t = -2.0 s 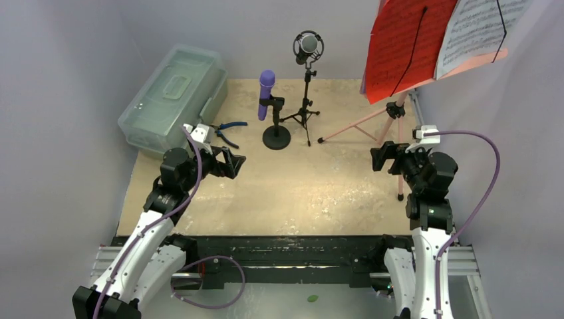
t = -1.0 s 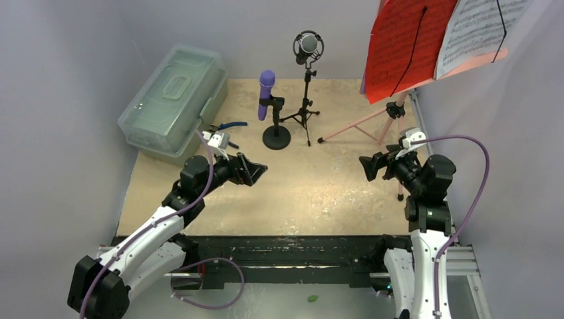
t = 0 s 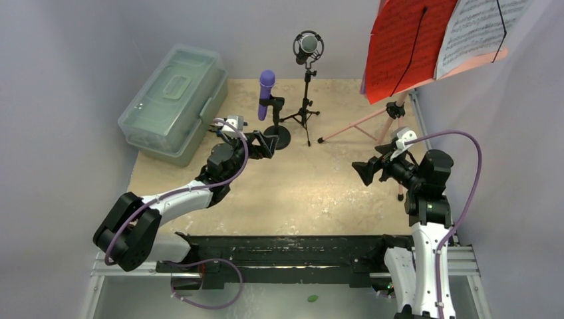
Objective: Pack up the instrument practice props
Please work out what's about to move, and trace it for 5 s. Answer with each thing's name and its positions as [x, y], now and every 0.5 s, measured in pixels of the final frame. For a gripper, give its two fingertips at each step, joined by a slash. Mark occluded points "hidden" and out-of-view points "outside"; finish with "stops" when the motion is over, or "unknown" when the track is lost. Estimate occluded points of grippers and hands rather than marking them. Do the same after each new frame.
purple toy microphone: [265, 94] [265, 94] [265, 94] [265, 94] [267, 90] [267, 90] [267, 90] [269, 87] [274, 85] stops
robot's left gripper: [257, 133]/[277, 136] [271, 128]/[287, 130] [270, 134]/[284, 134] [275, 123]/[288, 124] [278, 116]/[282, 116] [278, 121]/[280, 121] [259, 97]/[272, 103] [267, 89]/[283, 102] [267, 82]/[282, 94] [267, 76]/[284, 86] [274, 72]/[289, 82]

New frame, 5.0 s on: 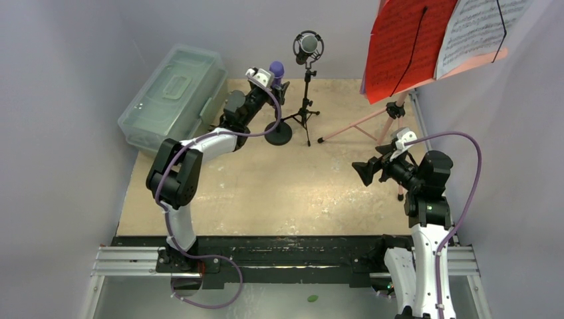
purple toy microphone: [277, 84] [281, 85] [277, 89] [278, 106] [288, 124] [292, 136] [295, 147] stops
black round-base microphone stand: [278, 122] [278, 121] [276, 128] [281, 151] [279, 168] [289, 177] [293, 185] stops
robot's left gripper: [274, 72]/[289, 82] [277, 72]/[286, 79] [273, 77]/[283, 83] [275, 95]/[284, 102] [288, 111]/[297, 117] [288, 126]/[299, 129] [289, 141]/[300, 142] [278, 144]/[305, 154] [271, 143]/[294, 162] [278, 139]/[294, 158] [293, 140]/[302, 157]

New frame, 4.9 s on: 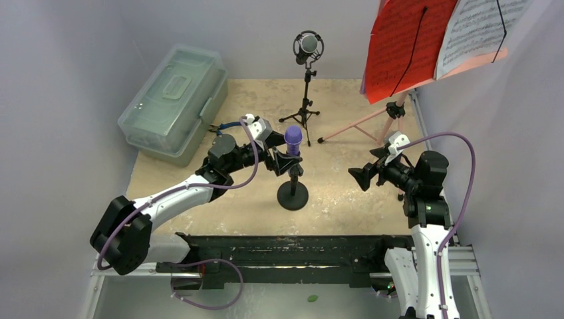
purple toy microphone: [293, 145] [291, 145] [288, 145] [294, 150] [303, 158] [300, 160] [297, 162] [287, 167] [268, 176] [252, 182] hidden
black round-base microphone stand: [293, 186] [297, 185] [301, 184] [308, 187] [315, 192] [316, 191] [318, 190] stops
robot's left gripper: [292, 140]/[301, 158] [299, 142]/[302, 149] [290, 135]/[298, 140] [294, 144]/[304, 146] [302, 152]/[312, 154] [308, 154]/[319, 155] [306, 156]/[316, 157] [285, 154]/[296, 155] [263, 168]/[273, 171] [250, 176]/[260, 178] [238, 162]/[247, 164]
robot's right gripper: [349, 168]/[370, 150] [349, 168]/[370, 150] [349, 168]/[369, 151] [341, 180]/[355, 157] [330, 189]/[334, 160] [321, 187]/[324, 165] [323, 180]/[324, 171] [322, 184]/[324, 168] [324, 197]/[328, 169] [329, 200]/[331, 170] [337, 198]/[342, 168]

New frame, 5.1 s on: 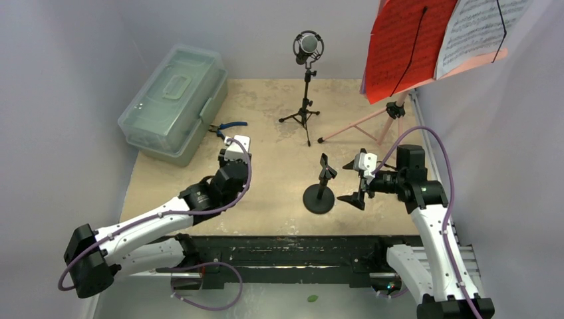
purple toy microphone: hidden [230, 166] [220, 163] [209, 159] [199, 157] stops
black round-base microphone stand: [320, 188] [320, 188] [320, 188] [320, 188] [320, 188] [320, 188] [320, 188] [320, 188] [320, 188] [312, 187] [287, 185]
robot's left gripper: [234, 159]/[244, 161] [219, 150]/[228, 150] [214, 143]/[222, 145] [208, 143]/[218, 147] [213, 137]/[236, 142] [259, 177]/[275, 192] [290, 190]/[303, 213] [309, 176]/[323, 200] [321, 174]/[331, 190] [327, 181]/[329, 184] [297, 179]/[301, 183]

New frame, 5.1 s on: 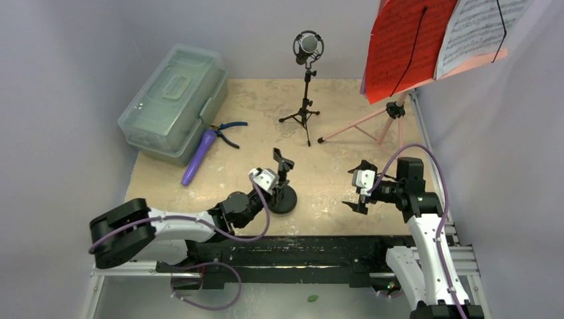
black round-base microphone stand: [282, 185] [229, 166] [213, 154] stops
robot's left gripper: [283, 175]/[288, 178] [222, 155]/[228, 155] [202, 143]/[214, 139] [200, 137]/[226, 129] [224, 156]/[248, 167] [226, 160]/[249, 173] stops
robot's right gripper: [342, 201]/[348, 172] [342, 202]/[348, 173] [342, 202]/[347, 174] [342, 202]/[347, 174] [340, 203]/[345, 174] [331, 196]/[333, 168] [309, 160]/[322, 136] [299, 116]/[322, 105] [295, 103]/[316, 96] [300, 93]/[314, 89] [300, 91]/[303, 90]

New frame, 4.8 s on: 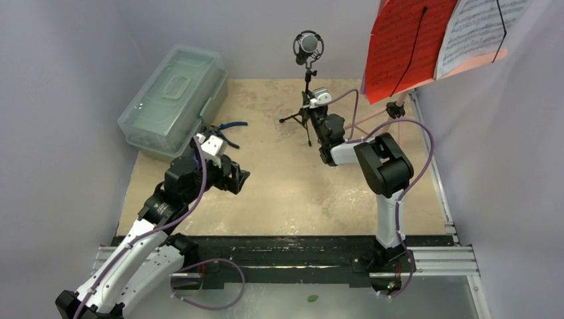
silver studio microphone on black tripod: [306, 85] [288, 102] [277, 127] [290, 144] [301, 145] [303, 145] [304, 145] [303, 146] [301, 148] [298, 148] [295, 148]
robot's left gripper: [225, 160]/[249, 172] [225, 160]/[249, 172] [227, 161]/[250, 175] [231, 162]/[252, 178] [243, 155]/[261, 174] [262, 138]/[279, 163] [268, 123]/[286, 143] [279, 126]/[284, 131] [272, 128]/[279, 136] [267, 127]/[274, 135] [263, 129]/[270, 137]
robot's right gripper: [303, 91]/[307, 89] [290, 103]/[292, 101] [281, 132]/[282, 130] [295, 150]/[295, 147] [308, 152]/[309, 150] [311, 153]/[311, 151] [311, 154]/[312, 151] [312, 154]/[312, 151] [312, 167]/[313, 153] [321, 172]/[318, 154] [327, 174]/[322, 161]

